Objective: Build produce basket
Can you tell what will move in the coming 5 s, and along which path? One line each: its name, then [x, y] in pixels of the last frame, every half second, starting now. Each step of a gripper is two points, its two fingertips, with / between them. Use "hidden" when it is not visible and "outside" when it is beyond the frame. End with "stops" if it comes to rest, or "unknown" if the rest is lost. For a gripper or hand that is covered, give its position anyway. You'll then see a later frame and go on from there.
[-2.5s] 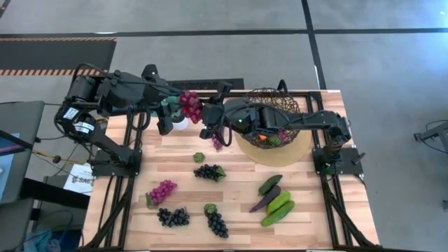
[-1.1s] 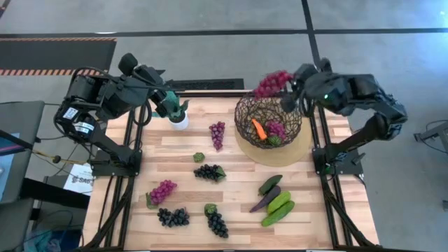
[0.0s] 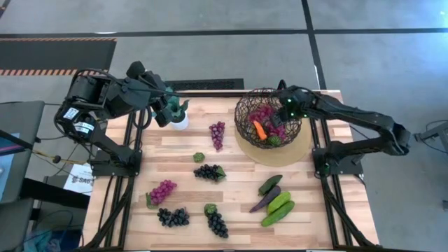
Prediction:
robot's left gripper: [171, 86]/[175, 92] [171, 86]/[175, 92] [171, 86]/[175, 92] [171, 86]/[175, 92] [171, 85]/[175, 92] [175, 92]/[177, 100] [179, 99]/[181, 106] [189, 105]/[191, 113] stops
robot's right gripper: [275, 114]/[275, 114] [272, 114]/[272, 114] [270, 118]/[272, 117] [270, 120]/[276, 114] [258, 152]/[264, 145] [249, 182]/[253, 172] [254, 205]/[255, 194] [254, 208]/[253, 197] [259, 209]/[258, 198] [259, 210]/[257, 198] [255, 212]/[254, 201]

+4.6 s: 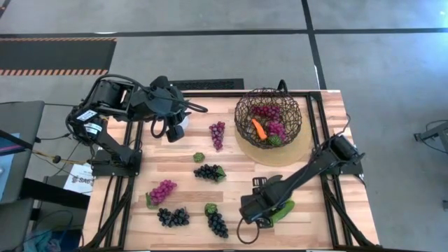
light green gourd: [279, 202] hidden hidden hidden hidden hidden [286, 214] [290, 221] stops
long green cucumber: [278, 213] [278, 213] [278, 213] [278, 213] [278, 213] [280, 215] [281, 223] [281, 233] stops
robot's right gripper: [259, 211]/[258, 199] [256, 212]/[255, 200] [256, 217]/[255, 205] [256, 216]/[255, 204] [257, 215]/[257, 203] [258, 216]/[258, 205] [255, 210]/[255, 209] [245, 183]/[245, 182] [259, 108]/[259, 108] [260, 88]/[261, 88] [246, 110]/[247, 109]

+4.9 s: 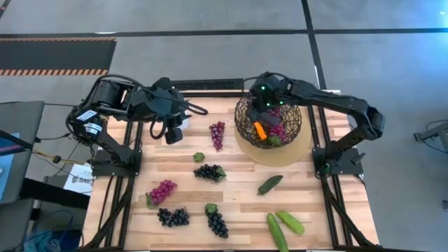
purple eggplant: [264, 118] [263, 127] [263, 128] [263, 128] [260, 129] [257, 132] stops
robot's left gripper: [188, 109]/[190, 116] [189, 109]/[190, 116] [188, 109]/[190, 116] [188, 109]/[190, 116] [188, 109]/[190, 116] [189, 114]/[191, 121] [191, 156]/[192, 162] [204, 161]/[206, 166] [205, 166]/[207, 171] [206, 171]/[207, 176] [213, 171]/[213, 171]
robot's right gripper: [248, 108]/[248, 107] [251, 118]/[252, 118] [252, 119]/[253, 119] [253, 117]/[254, 117] [252, 118]/[256, 116] [242, 117]/[247, 113] [257, 130]/[257, 121] [271, 142]/[269, 132] stops

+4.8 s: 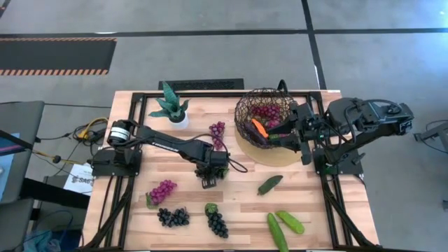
black grape bunch: [211, 172] [223, 169] [232, 133] [230, 133] [228, 133] [227, 133] [227, 134] stops
robot's left gripper: [210, 169]/[211, 173] [224, 162]/[224, 162] [227, 129]/[227, 129] [222, 125]/[222, 125] [222, 125]/[222, 125] [221, 126]/[221, 126] [220, 128]/[220, 128] [219, 127]/[219, 128] [220, 129]/[220, 129] stops
robot's right gripper: [268, 142]/[267, 132] [268, 140]/[267, 135] [263, 141]/[263, 141] [244, 142]/[244, 140] [232, 139]/[233, 131] [221, 142]/[223, 129] [223, 136]/[225, 125] [232, 136]/[234, 125] [226, 143]/[227, 132] [224, 129]/[227, 118] [224, 126]/[228, 115]

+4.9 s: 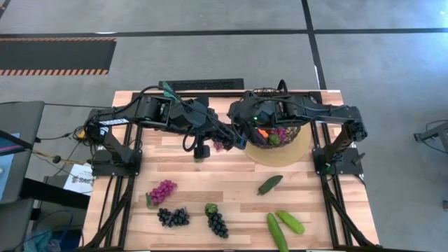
black grape bunch: [225, 138] [231, 135] [237, 131] [239, 133] [228, 131] [224, 132] [224, 131] [222, 131] [220, 133] [225, 131] [234, 129]
robot's left gripper: [221, 131]/[221, 131] [221, 131]/[221, 131] [228, 122]/[228, 122] [235, 124]/[235, 124] [224, 124]/[224, 124] [224, 124]/[224, 124] [224, 124]/[224, 124] [222, 126]/[222, 126] [222, 127]/[222, 127] [223, 125]/[223, 125] [229, 117]/[228, 125]
robot's right gripper: [224, 126]/[228, 115] [230, 131]/[232, 120] [257, 127]/[258, 122] [265, 132]/[267, 129] [242, 140]/[245, 133] [230, 145]/[233, 132] [227, 142]/[231, 130] [223, 138]/[226, 129] [223, 136]/[223, 136] [234, 134]/[234, 134] [240, 133]/[240, 133]

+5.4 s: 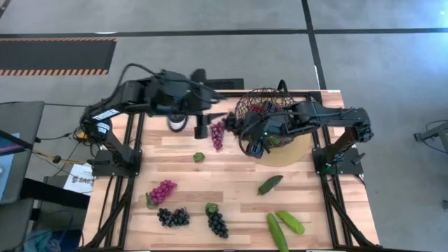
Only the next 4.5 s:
black grape bunch: [236, 125] [263, 100] [289, 80] [285, 97] [272, 115] [266, 122] [260, 125] stops
robot's left gripper: [226, 99]/[226, 112] [183, 106]/[185, 119] [171, 123]/[175, 135] [169, 126]/[175, 137] [169, 122]/[175, 132] stops
robot's right gripper: [247, 130]/[247, 130] [268, 104]/[268, 104] [296, 89]/[296, 89] [287, 108]/[287, 108] [272, 117]/[272, 117] [265, 127]/[265, 127] [264, 129]/[267, 126] [257, 144]/[262, 137] [282, 185]/[288, 179] [295, 208]/[303, 202]

